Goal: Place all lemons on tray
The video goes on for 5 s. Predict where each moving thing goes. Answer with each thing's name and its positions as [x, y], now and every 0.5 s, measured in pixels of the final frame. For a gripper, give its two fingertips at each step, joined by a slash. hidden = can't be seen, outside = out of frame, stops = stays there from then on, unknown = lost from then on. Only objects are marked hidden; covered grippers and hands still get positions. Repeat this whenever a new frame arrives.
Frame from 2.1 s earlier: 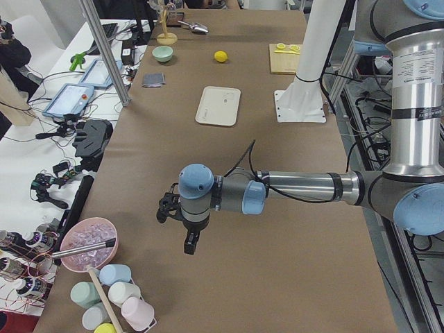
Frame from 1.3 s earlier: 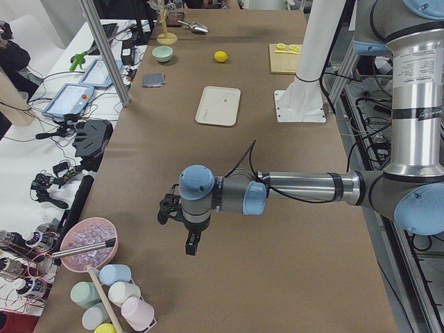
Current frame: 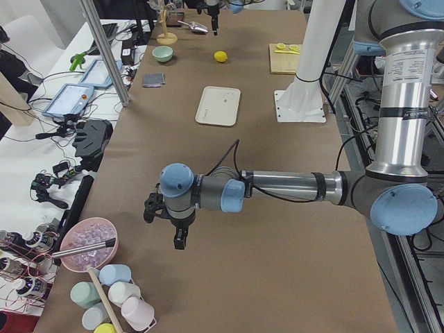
yellow lemon: [221, 56] [221, 56] [221, 56] [221, 56] [221, 56] [220, 56] [219, 56] [218, 62] [217, 68] [216, 79] [214, 86]
green lime: hidden hidden [203, 197] [203, 197] [203, 197] [203, 197] [203, 197] [204, 196] [203, 191] [197, 174] [193, 163]
left gripper: [179, 249]/[180, 246] [180, 223]/[181, 219] [181, 200]/[182, 196] [183, 202]/[185, 198] [185, 204]/[187, 199] [187, 205]/[189, 200] [189, 205]/[191, 200] [194, 204]/[196, 198] [196, 199]/[198, 192] [189, 182]/[193, 175] [187, 163]/[191, 156]
right gripper: [215, 35]/[216, 33] [217, 43]/[218, 41] [219, 50]/[219, 48] [219, 54]/[220, 51] [220, 59]/[220, 54] [220, 61]/[220, 56] [219, 60]/[219, 55] [221, 65]/[219, 61] [222, 71]/[218, 67] [221, 81]/[215, 77] [217, 85]/[211, 81]

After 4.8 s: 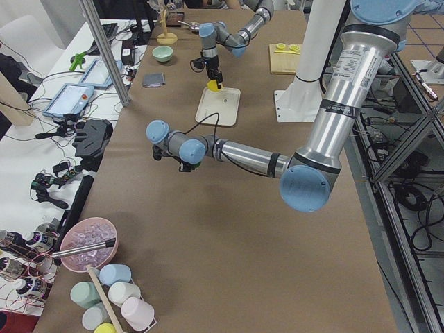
green lime: [193, 163] hidden hidden hidden hidden hidden hidden hidden [214, 107] stops
left gripper: [185, 171]/[189, 164] [190, 147]/[194, 141] [195, 124]/[199, 119] [201, 118]/[205, 114] [206, 113]/[211, 109] [210, 110]/[215, 106] [206, 113]/[211, 109] [194, 121]/[198, 117] [181, 129]/[184, 126] [183, 161]/[186, 157] [192, 202]/[193, 198]
right gripper: [220, 88]/[213, 84] [213, 78]/[206, 74] [207, 68]/[201, 64] [212, 53]/[207, 49] [218, 38]/[213, 33] [219, 26]/[216, 22] [218, 21]/[217, 17] outside outside outside outside

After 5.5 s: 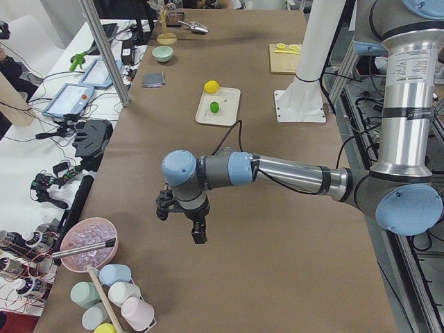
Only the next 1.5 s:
left gripper: [200, 243]/[201, 239] [196, 243]/[197, 239] [193, 243]/[193, 239] [190, 243]/[191, 239]

